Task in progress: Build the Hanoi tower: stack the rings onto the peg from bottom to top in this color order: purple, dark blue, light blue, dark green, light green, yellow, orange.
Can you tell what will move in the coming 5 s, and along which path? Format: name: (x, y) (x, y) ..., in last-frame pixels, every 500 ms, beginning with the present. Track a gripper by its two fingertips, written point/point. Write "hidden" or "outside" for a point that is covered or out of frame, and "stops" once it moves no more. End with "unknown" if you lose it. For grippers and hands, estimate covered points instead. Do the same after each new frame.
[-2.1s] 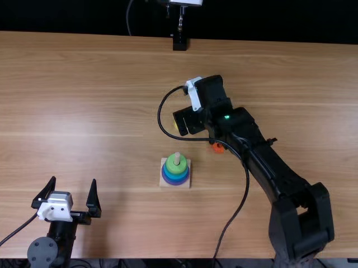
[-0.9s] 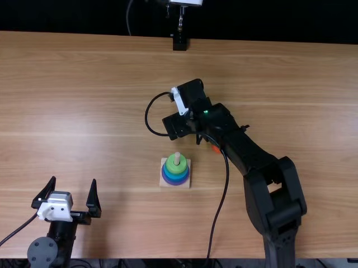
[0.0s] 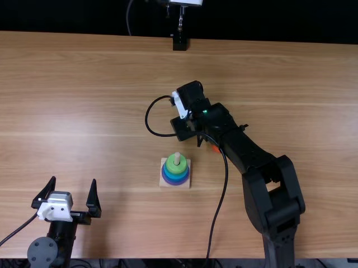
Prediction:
robot's right gripper: (174, 127)/(188, 121) (179, 135)/(194, 128) (188, 124)/(205, 115) (182, 130)/(200, 120) (175, 147)/(191, 136) (171, 163)/(186, 151) (168, 162)/(184, 150) (164, 157)/(180, 144) (160, 149)/(175, 136) (164, 157)/(179, 144) (167, 156)/(182, 144)

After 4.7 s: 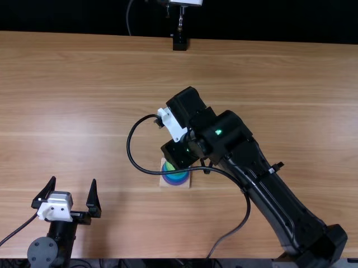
robot's right gripper: (166, 157)/(181, 145) (167, 156)/(183, 144) (166, 162)/(189, 144) (183, 118)/(213, 103) (202, 115)/(232, 105) (202, 131)/(231, 122) (203, 144)/(232, 135) (204, 147)/(232, 139) (204, 148)/(228, 140) (211, 149)/(224, 144) (213, 148)/(227, 142)

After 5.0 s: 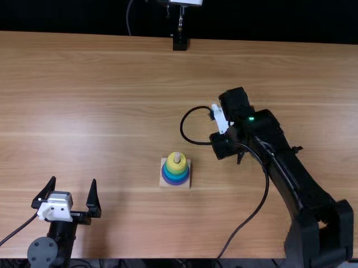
orange ring: hidden hidden (191, 147) hidden hidden hidden hidden hidden hidden (177, 159) (177, 159)
robot's right gripper: (213, 148)/(227, 142) (200, 150)/(214, 141) (183, 154)/(197, 143) (176, 159)/(189, 147) (173, 161)/(186, 149) (173, 161)/(185, 149) (171, 162)/(184, 149) (168, 165)/(183, 150) (162, 167)/(185, 144) (196, 78)/(239, 60) (288, 126)/(336, 130)

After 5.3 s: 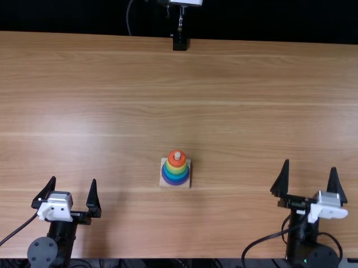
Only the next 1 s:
robot's right gripper: (288, 159)/(332, 166) (269, 179)/(308, 181) (267, 180)/(306, 182)

